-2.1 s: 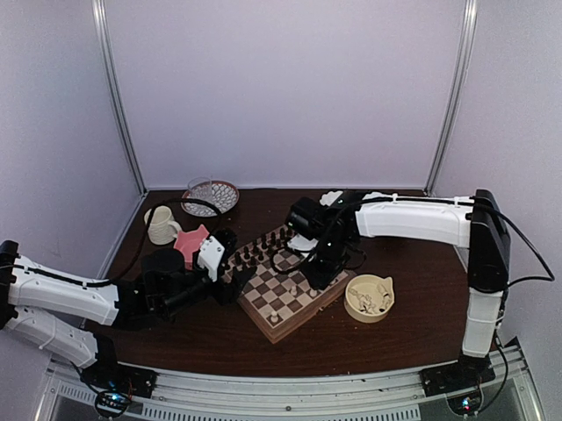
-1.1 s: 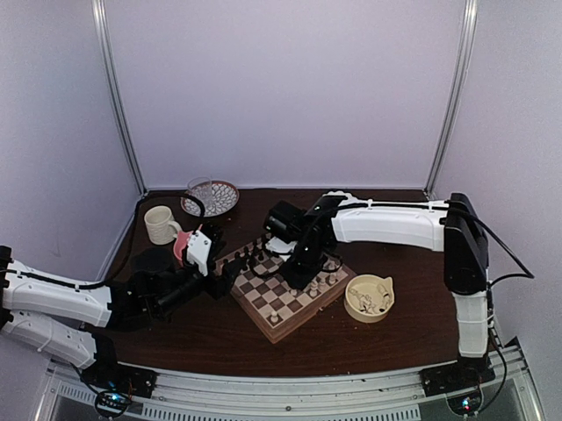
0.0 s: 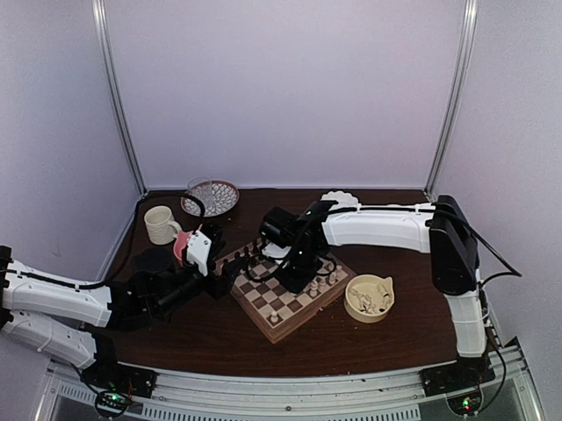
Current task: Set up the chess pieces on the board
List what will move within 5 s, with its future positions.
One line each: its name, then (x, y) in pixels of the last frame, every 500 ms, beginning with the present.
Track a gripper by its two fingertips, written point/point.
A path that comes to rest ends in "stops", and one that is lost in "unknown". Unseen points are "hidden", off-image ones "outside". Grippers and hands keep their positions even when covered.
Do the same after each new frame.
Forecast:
robot's right gripper: (292, 289)/(295, 286) (297, 277)/(299, 275) (321, 248)/(323, 247) (321, 262)/(323, 260) (323, 266)/(325, 264) stops

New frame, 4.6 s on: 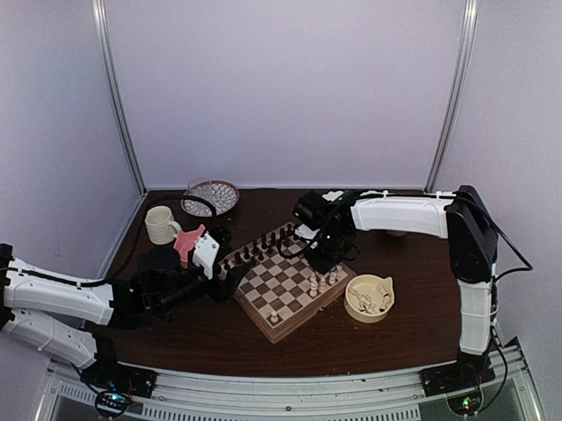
tall white chess piece: (360, 298) (360, 298) (360, 298) (360, 298) (360, 298) (360, 298) (361, 297) (367, 288) (349, 270) (319, 260) (287, 276)
robot's left gripper: (231, 249)/(250, 265) (231, 248)/(250, 265) (231, 249)/(250, 265) (231, 249)/(250, 266) (237, 250)/(257, 269) (240, 252)/(258, 271) (240, 253)/(259, 272) (240, 253)/(259, 272) (257, 264)/(271, 285) (275, 277)/(284, 300) (283, 277)/(289, 297)
robot's right gripper: (321, 268)/(323, 266) (322, 269)/(325, 266) (320, 270)/(327, 265) (322, 250)/(329, 245) (354, 266)/(362, 261) (354, 286)/(360, 281) (354, 291)/(359, 288) (360, 272)/(364, 270) (346, 265)/(348, 263) (314, 248)/(315, 247) (281, 266)/(281, 263)

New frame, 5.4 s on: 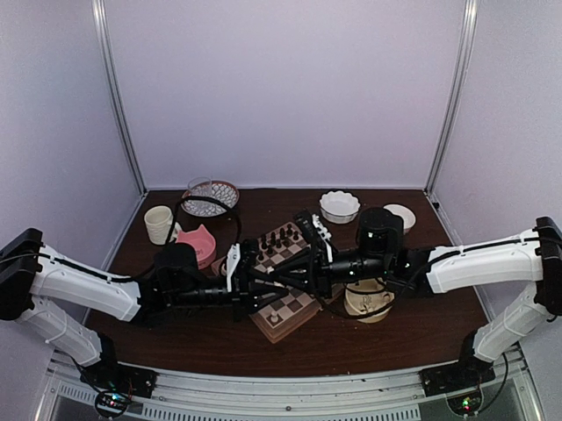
tall white chess piece: (278, 282) (269, 275) (273, 273) (280, 275) (284, 282) (291, 290) (297, 298) (300, 301) (299, 303) (305, 296) (335, 255)
robot's left gripper: (286, 285)/(287, 291) (281, 282)/(283, 288) (279, 281)/(281, 287) (285, 287)/(287, 293) (288, 291)/(290, 297) (296, 299)/(297, 305) (300, 304)/(301, 311) (301, 306)/(302, 312) (301, 309)/(302, 315) (303, 305)/(304, 312) (305, 301)/(306, 307)
robot's right gripper: (270, 277)/(271, 274) (273, 284)/(276, 269) (282, 286)/(287, 266) (316, 247)/(338, 221) (303, 282)/(310, 271) (298, 286)/(303, 276) (295, 292)/(299, 283) (294, 298)/(296, 291) (294, 300)/(297, 292) (300, 291)/(301, 289) (343, 245)/(345, 243)

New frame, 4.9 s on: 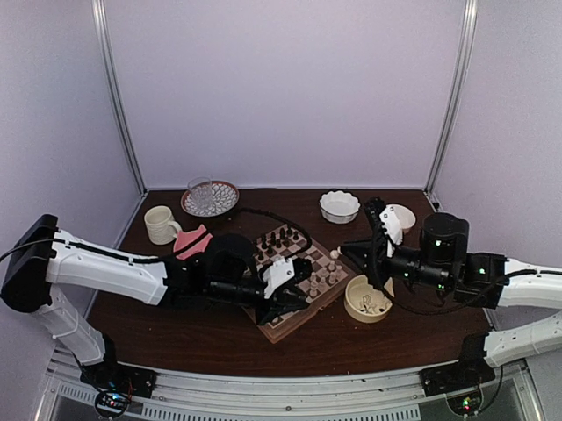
tall white chess piece: (335, 254) (332, 257) (313, 281) hidden (293, 302) stops
robot's left gripper: (306, 299)/(308, 305) (285, 289)/(288, 295) (261, 266)/(265, 271) (260, 264)/(265, 269) (261, 265)/(265, 269) (261, 265)/(266, 270) (262, 266)/(266, 270) (262, 266)/(267, 271) (263, 266)/(267, 271) (265, 267)/(269, 272) (278, 260)/(281, 262)
robot's right gripper: (341, 249)/(343, 247) (337, 251)/(340, 250) (314, 274)/(316, 272) (296, 291)/(298, 289) (291, 299)/(293, 296) (293, 300)/(295, 298) (292, 299)/(294, 297) (293, 299)/(295, 296) (291, 300)/(295, 295) (292, 297)/(297, 290) (288, 300)/(297, 282)

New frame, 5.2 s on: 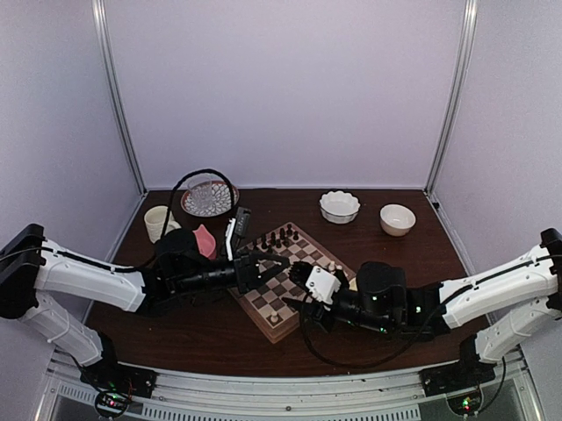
white pawn: hidden hidden hidden hidden hidden (306, 250) (291, 281) (277, 307) (274, 309) (273, 311) (273, 306)
robot's left gripper: (286, 261)/(288, 262) (290, 265)/(292, 266) (294, 271)/(295, 272) (295, 267)/(297, 268) (284, 267)/(290, 269) (259, 244)/(267, 263) (271, 288)/(273, 321) (271, 295)/(272, 319) (271, 298)/(271, 323) (272, 308)/(271, 319) (271, 308)/(271, 315)
robot's right gripper: (283, 300)/(294, 280) (287, 288)/(299, 274) (289, 283)/(299, 271) (294, 275)/(296, 272) (293, 277)/(295, 274) (306, 265)/(308, 262) (285, 294)/(285, 291) (283, 315)/(283, 313) (280, 315)/(281, 313) stops

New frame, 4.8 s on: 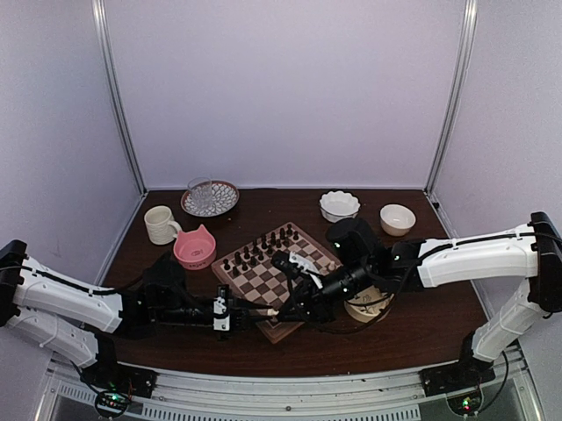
white pawn: (272, 312) (273, 295) (275, 288) (275, 292) (275, 293) (274, 295) (280, 269) (294, 250) hidden hidden hidden
robot's left gripper: (271, 309)/(271, 316) (269, 288)/(271, 295) (270, 285)/(272, 292) (272, 289)/(273, 296) (272, 291)/(274, 298) (273, 291)/(274, 298) (255, 256)/(268, 288) (237, 244)/(258, 270) (218, 240)/(244, 261) (218, 243)/(243, 264) (220, 246)/(244, 268)
robot's right gripper: (278, 318)/(278, 316) (281, 311)/(284, 297) (285, 293)/(289, 281) (282, 294)/(285, 285) (280, 297)/(282, 291) (280, 295)/(281, 294) (289, 263)/(290, 262) (301, 255)/(303, 253) (304, 270)/(305, 269) (308, 276)/(309, 275) (307, 280)/(308, 278)

